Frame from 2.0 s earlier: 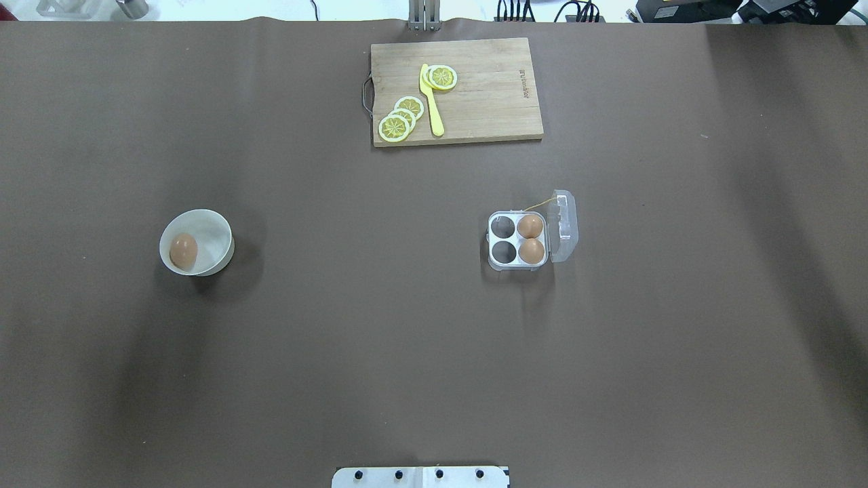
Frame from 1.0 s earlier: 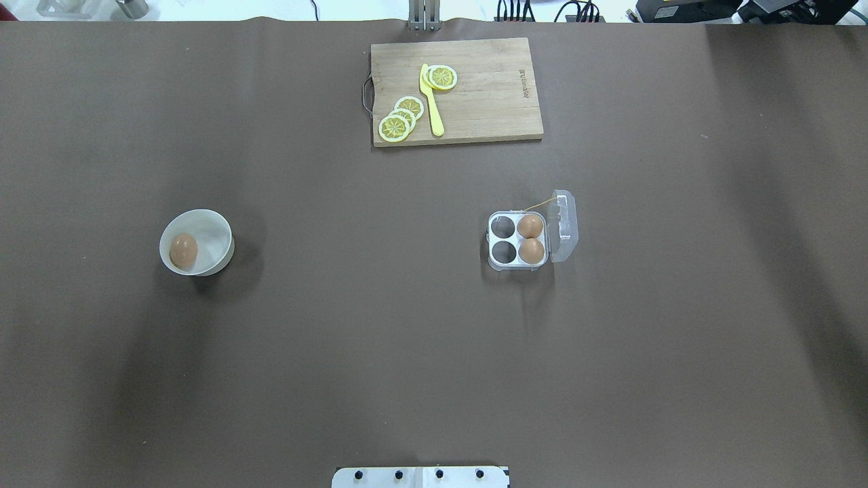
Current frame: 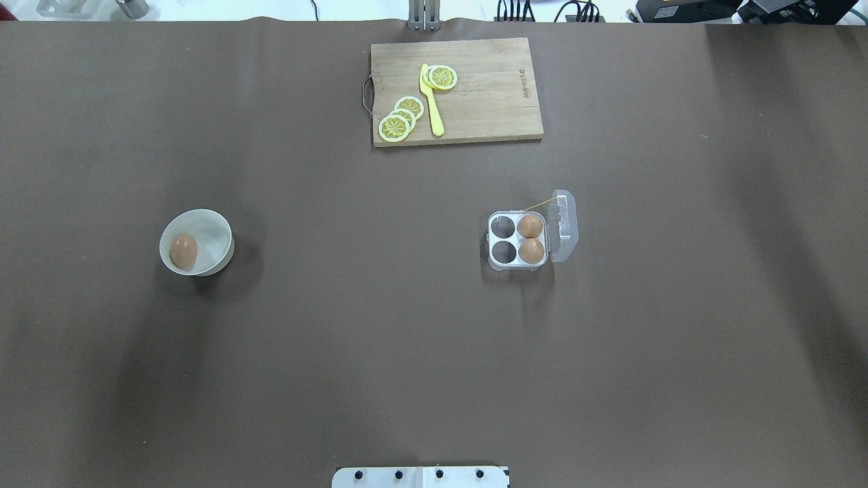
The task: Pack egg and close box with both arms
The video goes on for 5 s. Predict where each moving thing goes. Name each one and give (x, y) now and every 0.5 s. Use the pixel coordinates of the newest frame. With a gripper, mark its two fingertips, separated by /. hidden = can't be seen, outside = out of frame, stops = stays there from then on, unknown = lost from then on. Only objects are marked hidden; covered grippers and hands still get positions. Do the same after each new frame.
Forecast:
robot's left gripper: outside outside outside outside outside (58, 163)/(114, 156) (144, 207)/(194, 201) (161, 225)/(207, 221) (166, 233)/(211, 231) (176, 242)/(219, 240) (176, 244)/(219, 243)

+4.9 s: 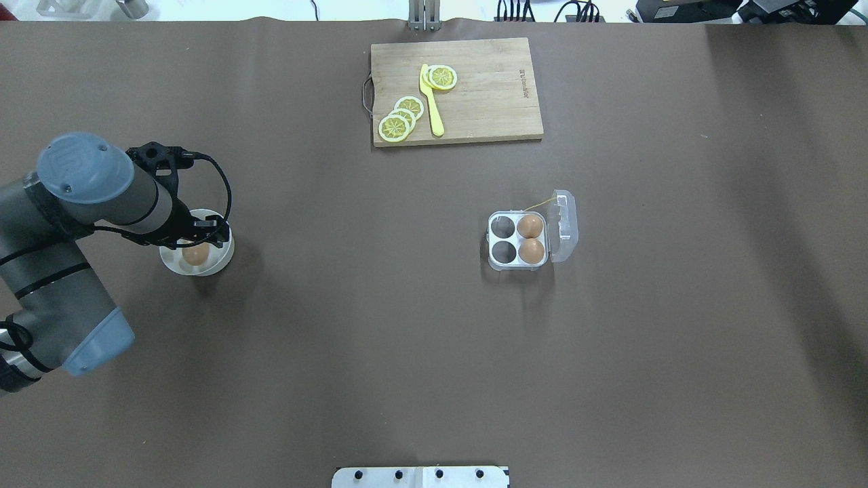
brown egg: (195, 251) (205, 252) (208, 253) (208, 253) (208, 253) (204, 253) (207, 255) (208, 255) (197, 253) (232, 218) (284, 181)
robot's left gripper: (176, 244)/(219, 243) (174, 245)/(217, 244) (177, 246)/(219, 245) (181, 248)/(220, 247) (184, 251)/(223, 251) (188, 253)/(223, 253) (192, 253)/(224, 252) (195, 253)/(223, 252) (189, 251)/(215, 250) (191, 223)/(218, 220) (281, 175)/(308, 169)

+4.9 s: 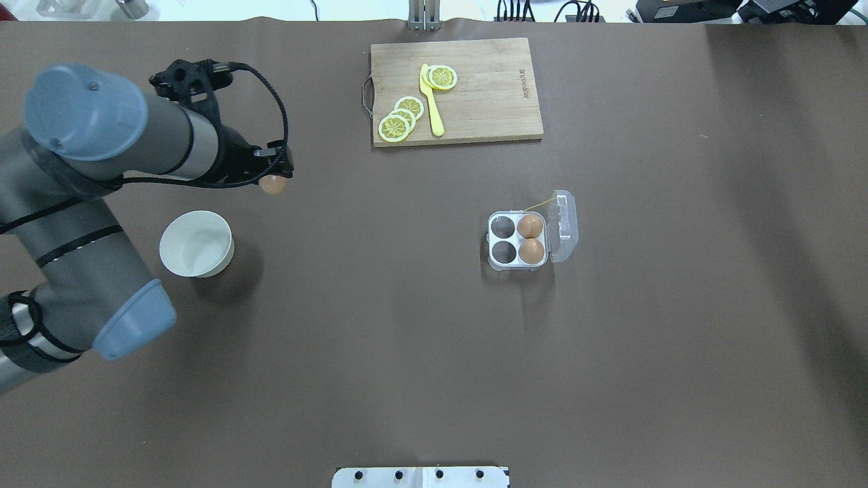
brown egg: (274, 180) (359, 186) (444, 191) (494, 202) (501, 221) (504, 231) (507, 242) (507, 248) stops
robot's left gripper: (267, 178)/(293, 172) (383, 192)/(408, 185) (452, 200)/(476, 194) (486, 207)/(511, 201) (490, 226)/(515, 222) (492, 232)/(517, 228) (479, 239)/(527, 231) (480, 220)/(532, 213) (413, 190)/(464, 184) (323, 128)/(375, 114) (281, 107)/(333, 93)
robot's right gripper: outside outside outside outside outside outside outside outside (860, 144)/outside (807, 172)/(846, 179) (716, 203)/(740, 208)

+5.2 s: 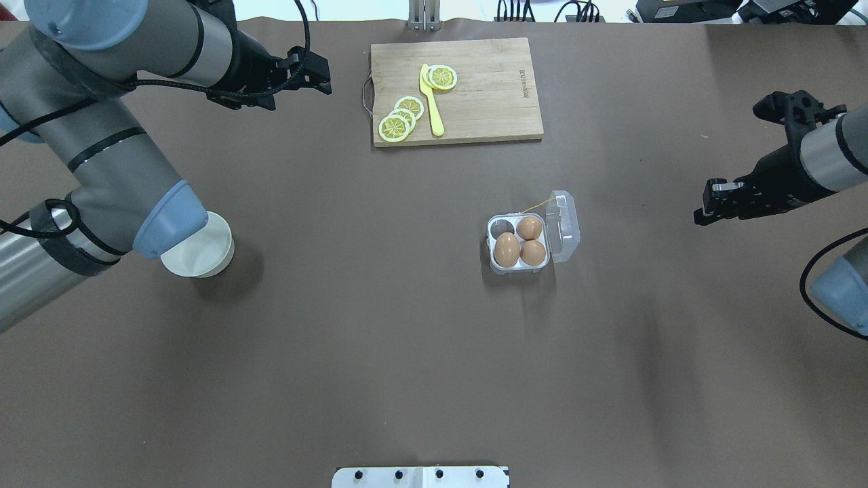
robot's left gripper: (275, 103)/(327, 89) (271, 102)/(322, 87) (266, 101)/(317, 86) (258, 95)/(309, 80) (249, 93)/(299, 77) (210, 110)/(261, 96) (87, 113)/(141, 115) outside/(13, 120) outside outside outside
robot's right gripper: (693, 218)/(700, 219) (638, 231)/(638, 231) (590, 227)/(590, 227) (538, 216)/(538, 216) (505, 203)/(505, 203) (509, 165)/(518, 170) (624, 116)/(671, 130) (775, 137)/(831, 132) (865, 173)/outside outside outside

